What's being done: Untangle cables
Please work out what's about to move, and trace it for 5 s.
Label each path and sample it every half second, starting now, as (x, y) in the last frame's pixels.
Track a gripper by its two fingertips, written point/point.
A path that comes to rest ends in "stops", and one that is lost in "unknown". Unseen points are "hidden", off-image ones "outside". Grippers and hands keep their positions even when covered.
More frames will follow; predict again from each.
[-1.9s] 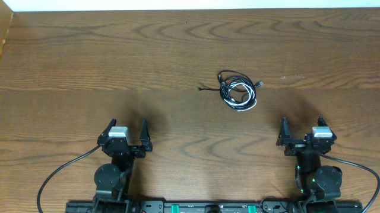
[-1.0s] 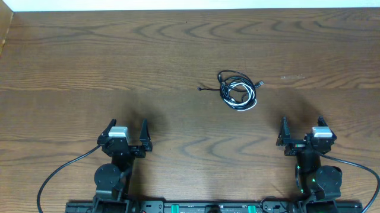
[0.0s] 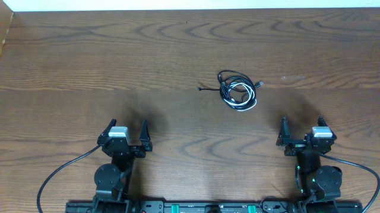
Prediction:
robot's left gripper: (116, 121)/(144, 121) (116, 121)/(144, 121) (116, 121)/(144, 121) (116, 121)/(144, 121) (116, 121)/(144, 121) (116, 121)/(144, 121) (116, 121)/(144, 121) (116, 121)/(144, 121) (115, 118)/(144, 118) (109, 113)/(139, 113) (115, 112)/(144, 114)

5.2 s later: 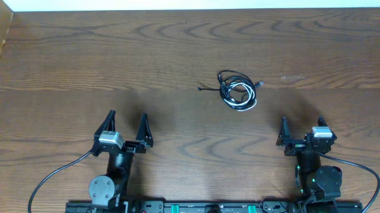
robot's left gripper: (115, 112)/(144, 114) (119, 102)/(147, 104) (128, 96)/(156, 97) (153, 91)/(176, 99) (157, 94)/(178, 94) (165, 105)/(189, 99) (163, 101)/(191, 93) (171, 99)/(198, 91) (174, 102)/(200, 92) (183, 103)/(205, 90) (211, 102)/(228, 89)

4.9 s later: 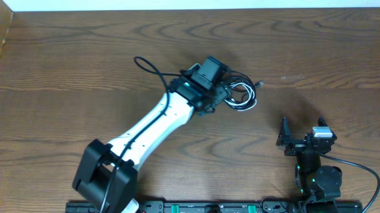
black cable: (236, 89) (236, 89) (235, 93) (235, 94) (236, 97) (225, 101) (206, 103) (204, 106) (203, 110) (185, 99) (182, 102)
white cable: (242, 96) (242, 96) (241, 98) (240, 99) (240, 102) (226, 104) (206, 101) (205, 104) (204, 106) (187, 99) (183, 101)
robot's left gripper: (207, 103)/(224, 90) (217, 101)/(233, 91) (217, 104)/(225, 101) (216, 105)/(232, 99) (223, 105)/(228, 103) (204, 106)/(205, 106) (193, 101)/(194, 101) (194, 101)/(195, 101) (188, 104)/(189, 104) (166, 97)/(167, 96) (164, 102)/(165, 101)

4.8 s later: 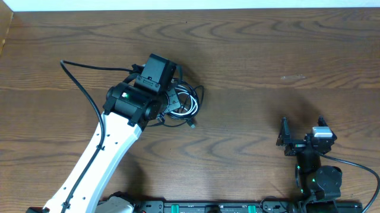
black cable: (182, 103) (182, 101) (191, 95) (206, 93) (221, 91) (235, 100) (249, 109) (259, 110) (255, 122) (252, 129) (252, 129)
white cable: (183, 102) (183, 100) (192, 94) (207, 93) (222, 91) (235, 101) (248, 111) (257, 118) (254, 123) (251, 127) (251, 127)
robot's left gripper: (164, 101)/(165, 101) (164, 101)/(165, 101) (173, 99)/(174, 97) (182, 93)/(183, 92) (205, 88)/(206, 88) (221, 95)/(222, 96) (236, 105)/(237, 105) (253, 109)/(254, 109) (234, 99)/(252, 104) (214, 104)/(237, 108) (207, 101)/(232, 102)
robot's right gripper: (284, 118)/(318, 118) (282, 118)/(315, 118) (259, 130)/(273, 125) (263, 127)/(274, 124) (256, 132)/(262, 131) (259, 130)/(263, 127) (262, 125)/(264, 125) (263, 123)/(264, 124) (263, 125)/(263, 125) (262, 125)/(264, 127) (258, 130)/(269, 140)

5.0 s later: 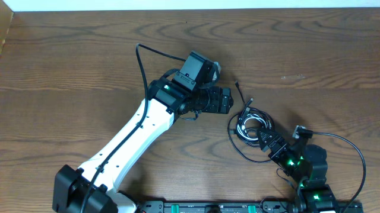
black cable: (252, 129) (252, 129) (249, 126) (244, 121) (237, 119) (232, 126) (232, 136) (232, 141) (232, 145) (233, 147) (234, 147)
white cable: (251, 127) (252, 127) (248, 125) (243, 119) (235, 119) (230, 127) (228, 136) (229, 141) (228, 145) stops
robot's left gripper: (207, 101)/(232, 102) (206, 101)/(231, 101) (206, 101)/(230, 101) (205, 102)/(230, 102) (204, 102)/(232, 103) (204, 98)/(231, 107) (203, 100)/(224, 119) (210, 110)/(226, 132) (216, 115)/(228, 139) (218, 121)/(226, 138) (226, 128)/(226, 129)
robot's right gripper: (258, 130)/(269, 140) (262, 129)/(273, 141) (257, 126)/(265, 135) (259, 125)/(259, 125) (245, 117)/(245, 117) (239, 127)/(239, 127) (242, 133)/(242, 133) (241, 139)/(241, 139) (240, 141)/(240, 141) (240, 146)/(240, 146) (240, 146)/(240, 146)

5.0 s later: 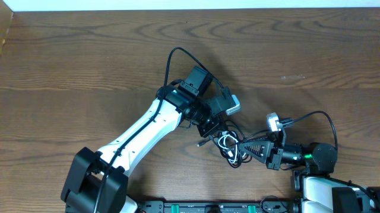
black cable: (234, 147) (230, 126) (219, 113) (208, 101) (201, 93) (201, 92) (203, 93) (206, 93) (213, 95) (222, 100) (222, 106)
white cable: (229, 146) (227, 127) (216, 116) (205, 105) (198, 98) (199, 98) (198, 95) (197, 93) (204, 95) (217, 98) (216, 103)
robot's left gripper: (226, 128)/(226, 129) (208, 98)/(209, 98) (197, 89)/(197, 89) (179, 91)/(202, 88) (163, 79)/(189, 79) (167, 89)/(188, 92) (183, 92)/(185, 92) (183, 93)/(184, 93) (195, 103)/(196, 102) (208, 99)/(209, 99) (198, 100)/(214, 98)
robot's right gripper: (240, 146)/(240, 146) (241, 137)/(241, 136) (243, 129)/(245, 131) (242, 129)/(247, 131) (241, 131)/(248, 133) (242, 131)/(250, 136) (242, 132)/(250, 139) (242, 135)/(250, 141) (241, 132)/(247, 130) (244, 126)/(250, 126) (244, 128)/(251, 131)

